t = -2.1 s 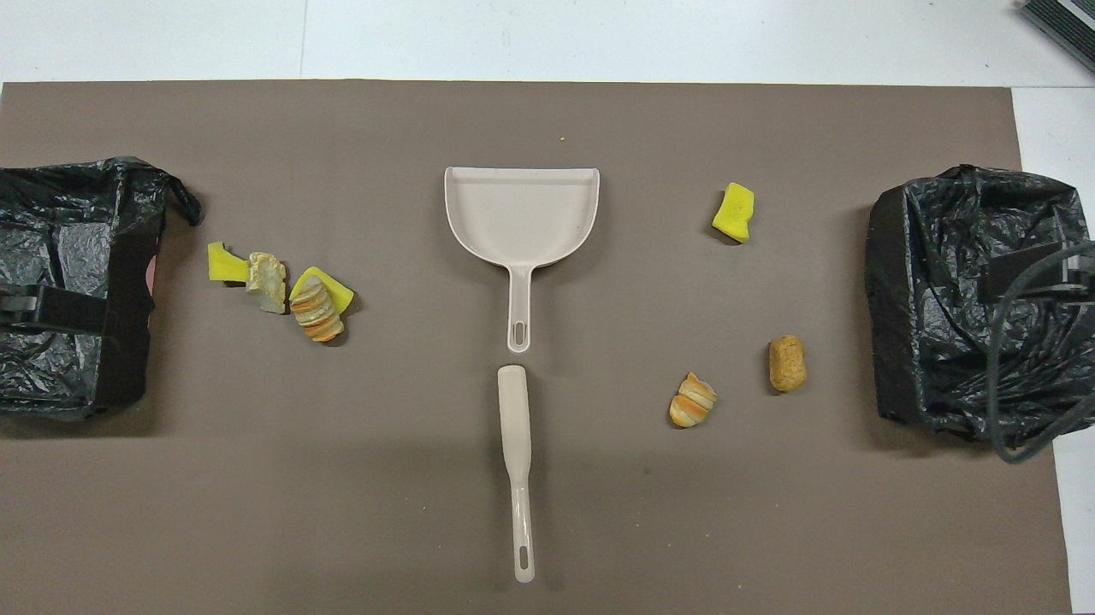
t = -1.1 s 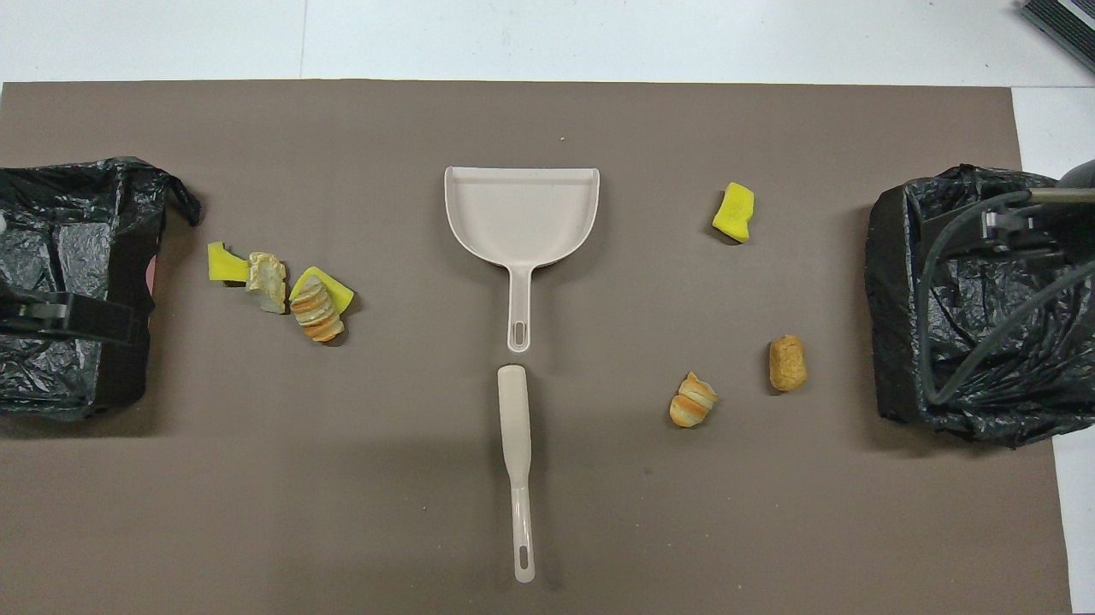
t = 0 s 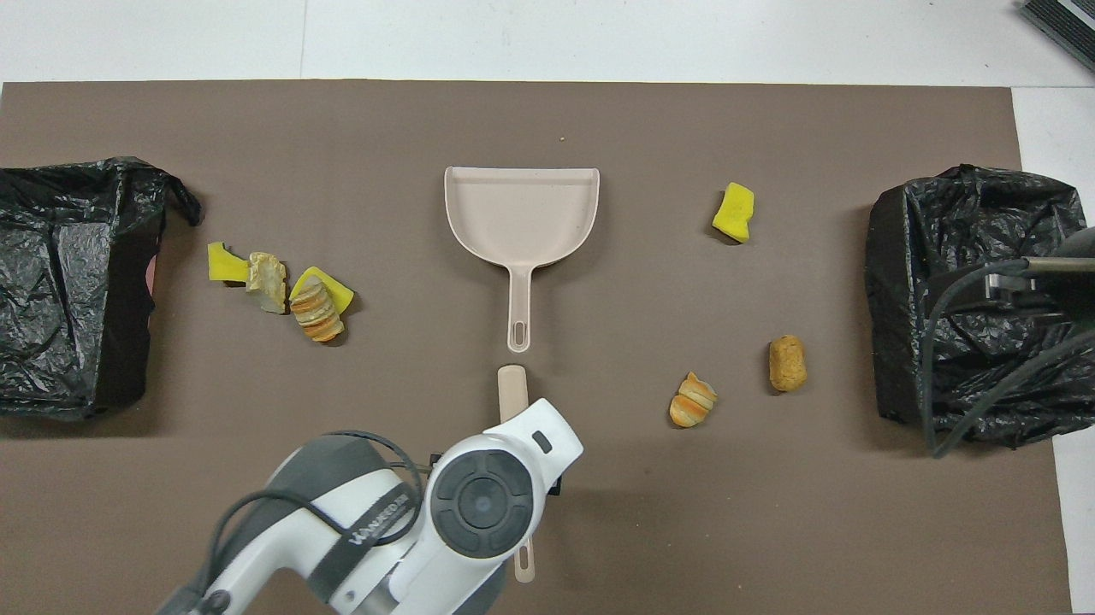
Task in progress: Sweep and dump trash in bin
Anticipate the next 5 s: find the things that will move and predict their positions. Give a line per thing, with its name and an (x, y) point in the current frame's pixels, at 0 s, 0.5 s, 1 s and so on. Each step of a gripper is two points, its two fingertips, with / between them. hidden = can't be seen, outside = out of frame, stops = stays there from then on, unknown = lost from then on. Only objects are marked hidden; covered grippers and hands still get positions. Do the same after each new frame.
beige hand brush: (517, 465) (517, 465) (517, 465) (514, 467) (482, 466) (409, 454) (282, 390) (190, 297) (201, 303) (233, 312) (240, 308)
croissant with pale underside: (267, 282) (267, 282) (267, 282) (267, 282) (267, 282) (267, 282) (267, 282) (267, 282) (268, 282) (276, 284) (297, 284)
robot's left gripper: (551, 484)/(486, 476) (560, 520)/(497, 509) (541, 520)/(498, 514) (524, 510)/(505, 508) (456, 517)/(435, 515) (293, 463)/(271, 462) (191, 368)/(169, 368) (195, 344)/(175, 345) (213, 352)/(193, 352) (258, 362)/(239, 362) (251, 333)/(230, 336)
robot's right gripper: (1036, 314)/(933, 307) (1034, 314)/(931, 308) (1004, 309)/(902, 307) (926, 272)/(833, 270) (811, 232)/(726, 229) (671, 229)/(597, 228) (580, 252)/(513, 254) (549, 262)/(495, 267) (542, 276)/(498, 281) (535, 285)/(509, 288) (535, 273)/(513, 275)

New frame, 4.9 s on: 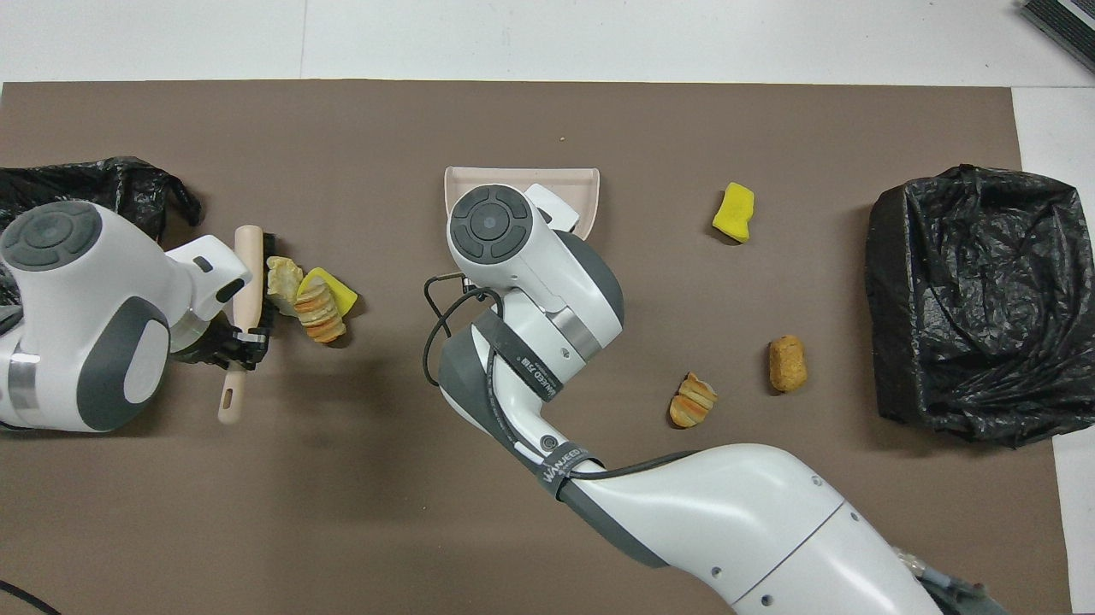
beige dustpan: (522, 232) (516, 213) (514, 210) (523, 239) (539, 259) (538, 274) (534, 279) stops
beige hand brush: (245, 314) (226, 289) (267, 296) (296, 332) (237, 303) (276, 329) (328, 348) (402, 359) (437, 333) (344, 280) (259, 252)
small yellow sponge piece: hidden (248, 246) hidden (318, 231) stops
large yellow sponge piece: (328, 292) (364, 310) (376, 316) (376, 316) (376, 316) (379, 315) (389, 308) (453, 310) (501, 310) (515, 308) (510, 303)
croissant with pale underside: (284, 285) (332, 282) (349, 280) (352, 273) (351, 272) (354, 270) (369, 262) (391, 253) stops
large striped croissant: (318, 309) (350, 324) (361, 330) (361, 330) (361, 330) (363, 329) (375, 324) (442, 327) (485, 324) (495, 319) (488, 313)
robot's left gripper: (266, 344)/(246, 346) (247, 328)/(227, 332) (299, 356)/(282, 357) (292, 384)/(275, 385) (221, 339)/(201, 341) (294, 379)/(276, 383) (353, 390)/(335, 394) (433, 404)/(415, 407) (468, 380)/(450, 383) (325, 320)/(305, 321) (238, 291)/(219, 291)
robot's right gripper: (533, 279)/(512, 281) (548, 260)/(527, 268) (574, 249)/(559, 265) (591, 250)/(584, 270) (603, 244)/(604, 265) (600, 249)/(603, 270) (598, 254)/(602, 275) (595, 256)/(598, 277) (595, 256)/(598, 277) (597, 255)/(600, 276) (594, 262)/(593, 283)

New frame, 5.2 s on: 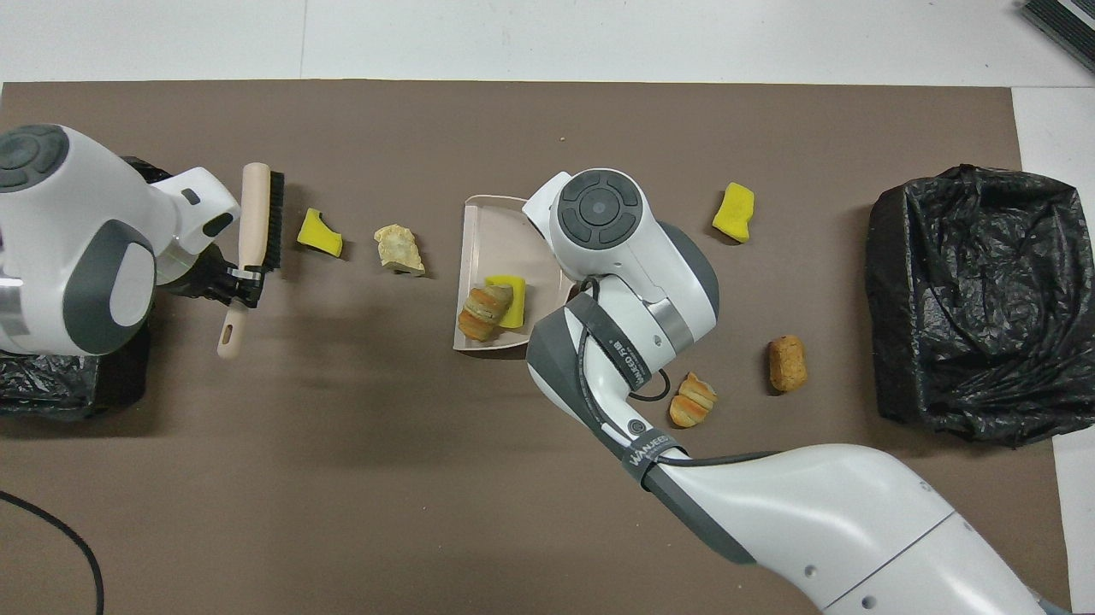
beige dustpan: (525, 275) (525, 275) (525, 275) (526, 273) (541, 254) (587, 215) (697, 184) (845, 189) (985, 231) (1083, 268) (1081, 277)
beige hand brush: (250, 251) (353, 291) (434, 323) (442, 329) (423, 358) (441, 440) (444, 470) stops
small yellow sponge piece: (318, 231) (399, 249) (476, 266) (504, 269) (516, 249) (566, 213) (674, 183) (815, 187) (956, 229) (1063, 264) (1064, 270)
large yellow sponge piece: (506, 301) (506, 301) (518, 303) (530, 304) (546, 287) (598, 254) (707, 229) (849, 235) (985, 280) (1083, 318) (1078, 322)
croissant with pale underside: (399, 249) (434, 241) (473, 230) (489, 223) (503, 205) (551, 163) (657, 128) (799, 131) (943, 174) (1055, 211) (1060, 224)
large striped croissant: (484, 311) (484, 311) (496, 313) (507, 312) (521, 294) (572, 261) (680, 236) (823, 243) (960, 284) (1058, 318) (1049, 318)
robot's left gripper: (269, 308)/(251, 307) (371, 343)/(353, 342) (462, 377)/(444, 376) (441, 369)/(421, 368) (409, 401)/(388, 401) (459, 500)/(438, 502) (450, 521)/(431, 521) (455, 512)/(436, 513) (457, 510)/(435, 511) (478, 488)/(412, 494) (391, 396)/(320, 403)
robot's right gripper: (593, 263)/(593, 284) (593, 263)/(593, 284) (593, 263)/(592, 284) (595, 260)/(594, 281) (600, 251)/(600, 272) (671, 206)/(670, 229) (793, 176)/(791, 201) (964, 177)/(962, 203) outside outside outside

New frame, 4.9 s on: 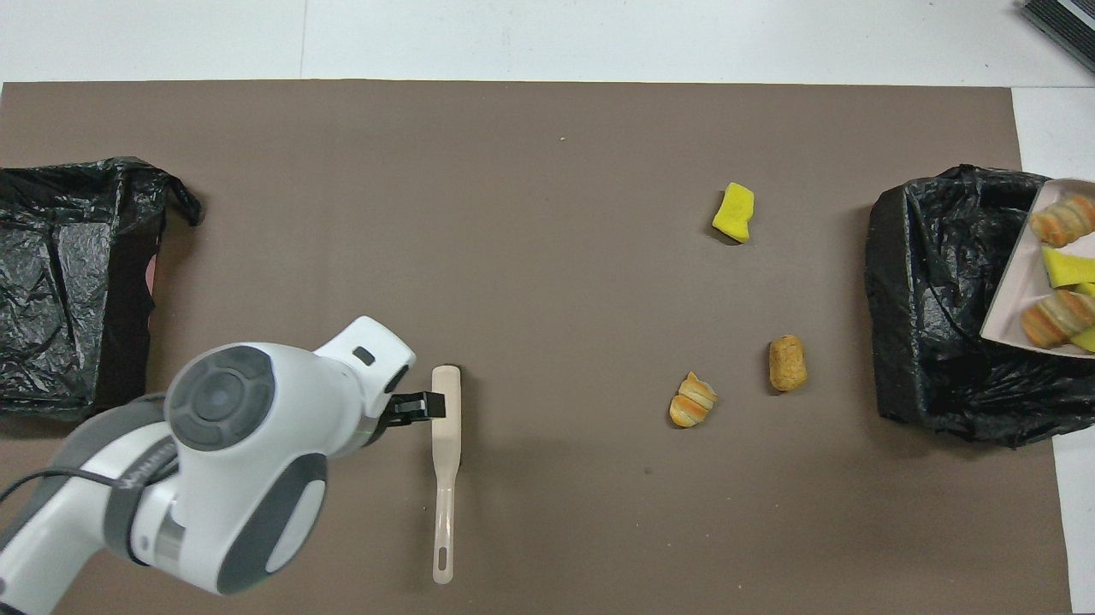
beige dustpan: (1088, 273) (1060, 286) (1053, 301) (1063, 318) (1073, 319) (1078, 324) (1087, 325) (1088, 308) (1055, 207) (959, 136) (790, 104)
small yellow sponge piece: (1071, 268) (1043, 275) (1035, 287) (1049, 300) (1048, 295) (1011, 290) (1016, 295) stops
large yellow sponge piece: (1085, 321) (1059, 324) (1049, 335) (1063, 347) (1062, 338) (1030, 328) (1037, 333) (1022, 331) (1035, 349) stops
croissant with pale underside: (1066, 220) (1045, 233) (1020, 242) (1013, 253) (1012, 251) (1004, 249) (1004, 249) (1004, 249) hidden (1004, 249) (1004, 249)
large striped croissant: (1059, 318) (1022, 319) (1014, 329) (1029, 341) (1021, 333) (955, 328) stops
robot's left gripper: (427, 408)/(358, 418) (290, 375)/(217, 375) (194, 351)/(104, 346) (143, 359)/(46, 353) (128, 344)/(30, 339) stops
robot's right gripper: outside outside outside outside outside outside outside outside outside (1054, 185)/(1029, 204) (836, 175)/(810, 184)

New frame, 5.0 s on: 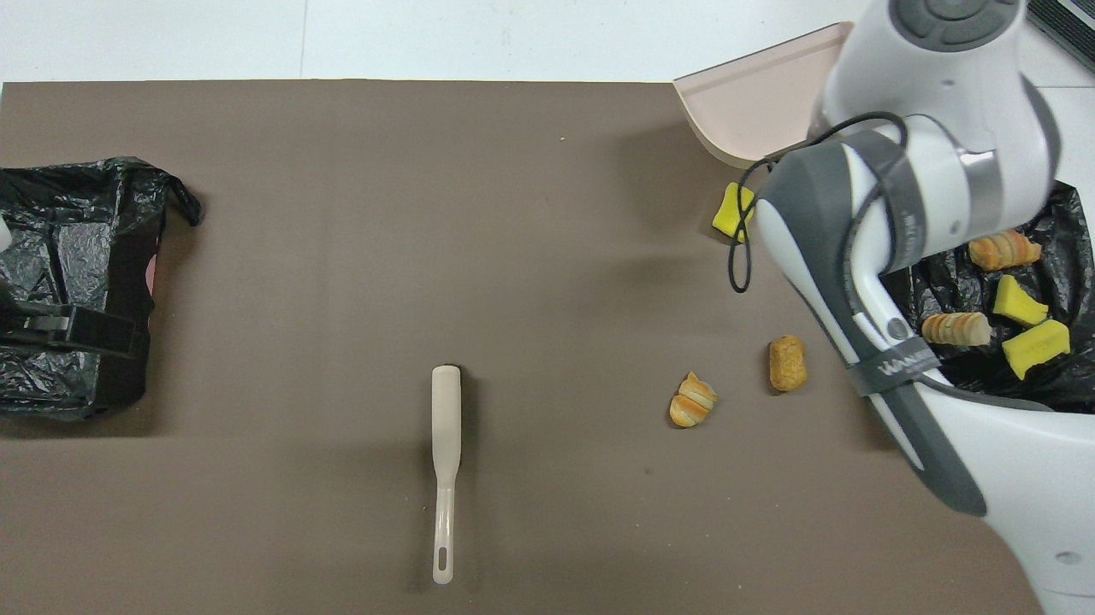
beige dustpan: (784, 103) (657, 123) (552, 155) (500, 184) (476, 205) (462, 215) (483, 213) stops
robot's right gripper: (828, 175)/(803, 184) (671, 190)/(648, 192) (547, 232)/(524, 231) (504, 261)/(481, 262) (481, 279)/(460, 280) (478, 276)/(457, 277) (499, 263)/(471, 263) (556, 219)/(503, 213) (527, 282)/(455, 268) (488, 392)/(413, 381) (469, 495)/(400, 488)

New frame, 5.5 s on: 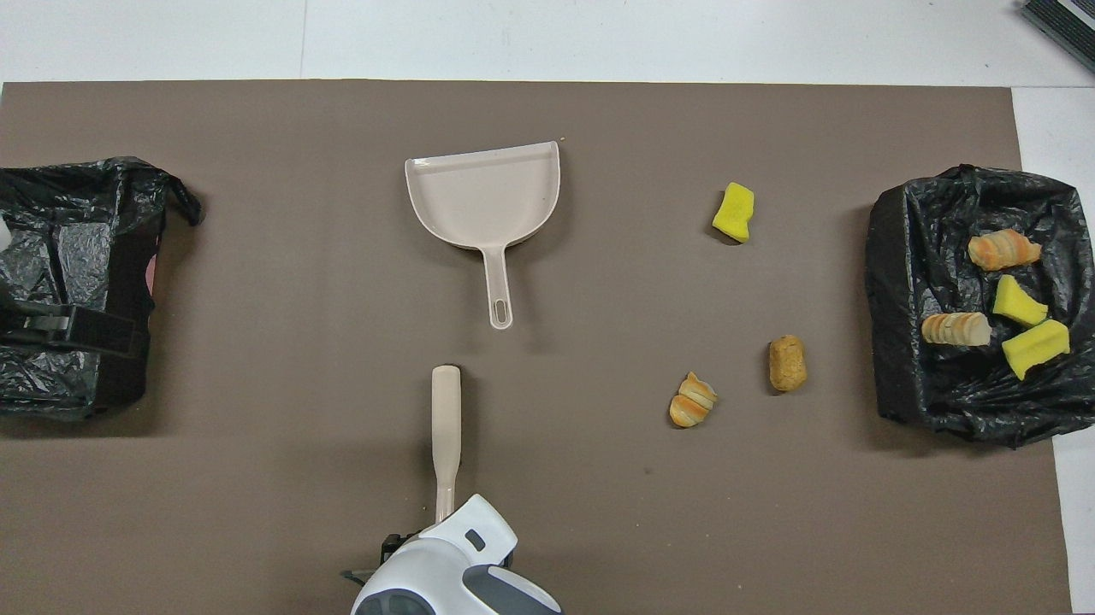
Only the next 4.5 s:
beige dustpan: (486, 210) (486, 210) (486, 210) (486, 210) (486, 210) (486, 210) (486, 210) (490, 203) (496, 191) (450, 260)
beige hand brush: (445, 466) (445, 466) (445, 466) (448, 462) (522, 459) (646, 463) (758, 453) (793, 437) (787, 434) (712, 453)
brown bread nugget: (787, 362) (787, 362) (787, 362) (787, 362) (787, 362) (787, 362) (787, 362) (784, 361) (773, 358) (701, 354)
robot's left gripper: (129, 344)/(31, 339) (129, 344)/(32, 339) (133, 291)/(35, 286) (257, 221)/(170, 207) (421, 196)/(344, 194) (518, 237)/(452, 240) (532, 285)/(473, 286) (501, 286)/(479, 284) (435, 272)/(417, 258) (341, 321)/(331, 297)
robot's right gripper: (489, 538)/(425, 536) (477, 536)/(420, 535) (475, 532)/(424, 531) (453, 527)/(434, 527) (506, 529)/(487, 526) (621, 536)/(602, 529) (746, 519)/(728, 508) (789, 505)/(770, 496) (777, 499)/(758, 491) (706, 524)/(687, 519)

